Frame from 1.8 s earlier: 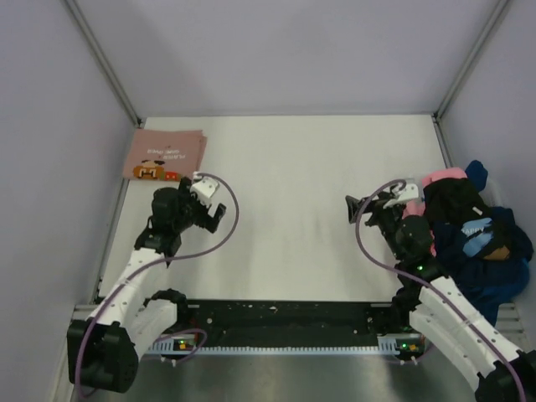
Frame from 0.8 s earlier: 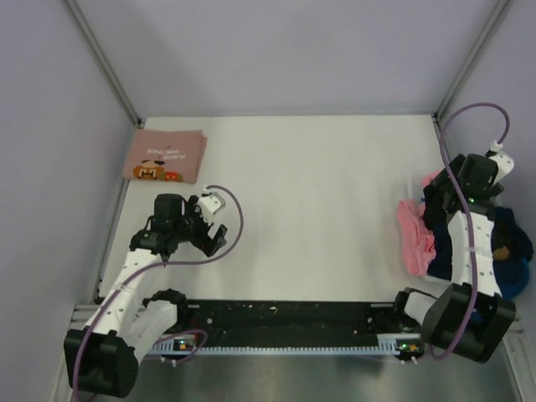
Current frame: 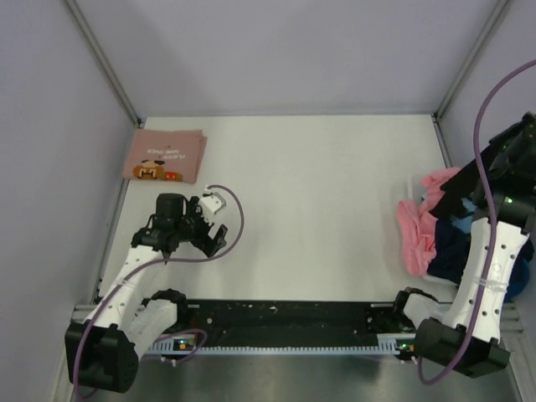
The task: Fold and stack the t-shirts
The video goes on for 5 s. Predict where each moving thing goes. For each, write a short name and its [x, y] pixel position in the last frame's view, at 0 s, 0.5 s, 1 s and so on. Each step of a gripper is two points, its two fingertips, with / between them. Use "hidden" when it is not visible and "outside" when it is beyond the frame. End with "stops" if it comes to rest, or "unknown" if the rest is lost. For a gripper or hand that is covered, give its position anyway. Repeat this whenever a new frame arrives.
black printed t-shirt: [481, 188] [462, 149] [359, 142] [283, 192] [270, 241] [271, 242] [270, 245] [269, 237] [268, 227] [269, 220] [270, 216]
robot's left gripper: [208, 224]/[226, 243] [202, 223]/[222, 241] [183, 214]/[207, 226] [152, 201]/[180, 207] [203, 209]/[219, 227] [206, 240]/[217, 264] [212, 252]/[212, 252] [199, 220]/[199, 220] [209, 123]/[209, 123] [226, 184]/[236, 199] [221, 253]/[226, 272]
robot's right gripper: [519, 126]/[520, 127] outside [360, 16]/[361, 15] [313, 94]/[314, 93] [357, 173]/[381, 176] [297, 207]/[313, 194] [281, 241]/[288, 228] [288, 215]/[288, 215] [352, 195]/[353, 195] [357, 220]/[358, 220] [358, 233]/[359, 233]

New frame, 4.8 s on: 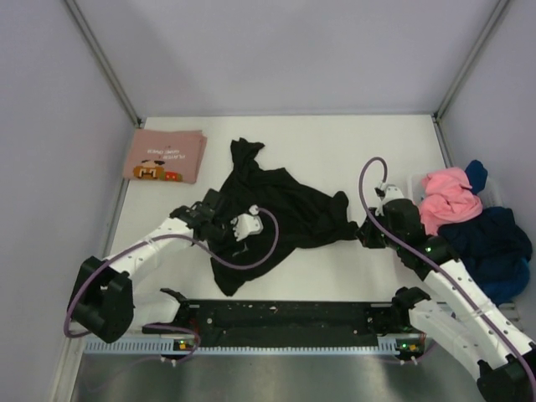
black printed t-shirt: [270, 216] [271, 214] [274, 212] [273, 233] [273, 242] [273, 242] [273, 242] [268, 231] [298, 199] [308, 200] [323, 159]
robot's left gripper: [225, 240]/[231, 259] [224, 262]/[224, 262] [195, 166]/[195, 166] [190, 240]/[191, 243] [185, 263]/[188, 282] [182, 262]/[186, 280] [188, 262]/[192, 281] [198, 272]/[198, 274] [175, 204]/[175, 204] [176, 172]/[176, 172] [204, 81]/[204, 81]
robot's right gripper: [357, 233]/[358, 233] [360, 233]/[361, 233] [386, 162]/[386, 162] [339, 262]/[339, 262] [329, 294]/[349, 293] [308, 261]/[328, 255] [332, 245]/[332, 245] [370, 230]/[371, 230] [411, 178]/[412, 178] [444, 143]/[445, 143] [415, 39]/[416, 39]

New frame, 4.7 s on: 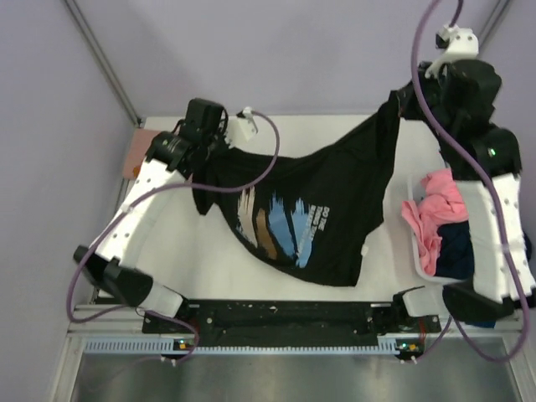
black printed t-shirt: [312, 201] [333, 122] [315, 144] [306, 161] [306, 161] [298, 166] [293, 180] [293, 188] stops
robot's left gripper: [202, 141]/[202, 141] [207, 79]/[207, 79] [220, 158]/[224, 186] [224, 187]/[227, 200] [227, 196]/[227, 198] [199, 192]/[199, 192] [177, 229]/[181, 234] [180, 224]/[187, 238] [193, 227]/[197, 243] [197, 249]/[197, 249] [185, 235]/[185, 235]
robot's right gripper: [402, 90]/[403, 90] [437, 27]/[438, 27] [368, 146]/[369, 146] [372, 147]/[373, 147] [377, 149]/[378, 150] [381, 153]/[381, 153] [361, 205]/[362, 205] [363, 219]/[363, 219] [367, 220]/[367, 220] [368, 242]/[369, 242] [374, 249]/[374, 249]

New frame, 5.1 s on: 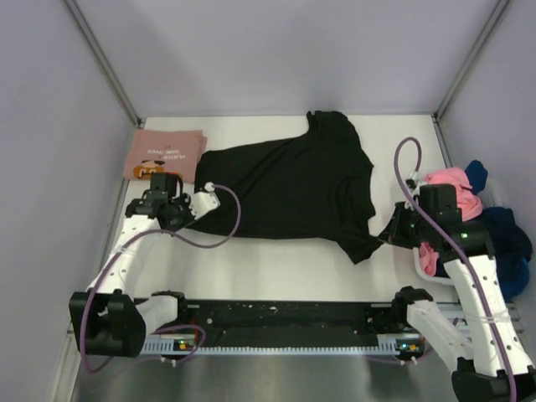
black printed t-shirt: [293, 188] [307, 187] [293, 220] [289, 158] [318, 114] [304, 168] [293, 197] [290, 196] [291, 188] stops
robot's left gripper: [179, 223]/[179, 223] [134, 160]/[134, 160] [127, 152]/[127, 152] [146, 78]/[146, 78] [152, 69]/[152, 69] [180, 210]/[180, 210] [177, 252]/[177, 252] [185, 206]/[185, 206] [186, 194]/[186, 194] [186, 190]/[186, 190] [186, 187]/[186, 187]
robot's right gripper: [381, 236]/[381, 236] [441, 184]/[441, 184] [473, 151]/[474, 151] [428, 36]/[429, 36] [479, 35]/[480, 35] [373, 216]/[373, 216] [376, 244]/[376, 244] [374, 213]/[374, 214] [372, 189]/[373, 189] [372, 175]/[372, 175] [371, 170]/[371, 170]

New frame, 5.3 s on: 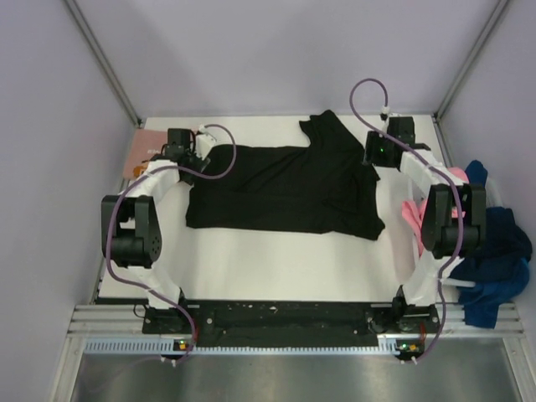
black printed t-shirt: [291, 183] [291, 183] [291, 183] [286, 200] [277, 224] [273, 234] stops
robot's left gripper: [179, 168]/[191, 177] [193, 202]/[200, 215] [198, 206]/[202, 218] [185, 225]/[185, 225] [166, 256]/[166, 256] [178, 217]/[184, 234] [314, 245]/[313, 256] [339, 256]/[335, 270] [336, 265]/[336, 265] [319, 229]/[319, 229] [302, 221]/[302, 221]
robot's right gripper: [362, 161]/[376, 162] [373, 187]/[389, 190] [369, 233]/[381, 236] [374, 237]/[375, 237] [365, 280]/[366, 280] [363, 266]/[372, 269] [354, 266]/[354, 267] stops

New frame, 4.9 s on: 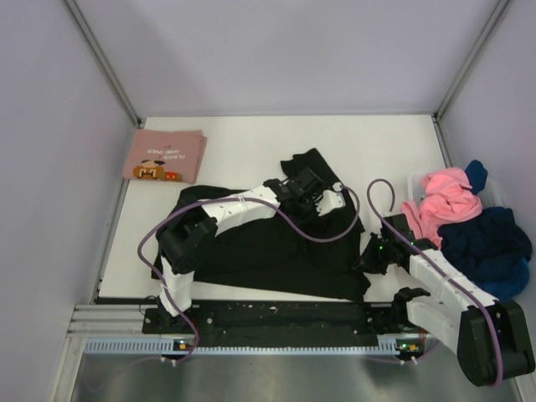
robot's left gripper: [304, 222]/[304, 222] [291, 214]/[293, 218] [303, 216]/[303, 218] [321, 234]/[321, 234] [304, 203]/[304, 203] [258, 178]/[263, 191] [161, 219]/[173, 230] [148, 242]/[159, 249] [155, 237]/[166, 248] [168, 260]/[176, 271] [171, 280]/[171, 280]
robot's right gripper: [354, 267]/[355, 267] [354, 267]/[355, 267] [354, 267]/[355, 267] [354, 267]/[355, 267] [354, 267]/[355, 267] [348, 215]/[360, 218] [333, 216]/[341, 217] [340, 208]/[343, 208] [346, 227]/[366, 230] [357, 286]/[369, 290] [366, 287]/[367, 287]

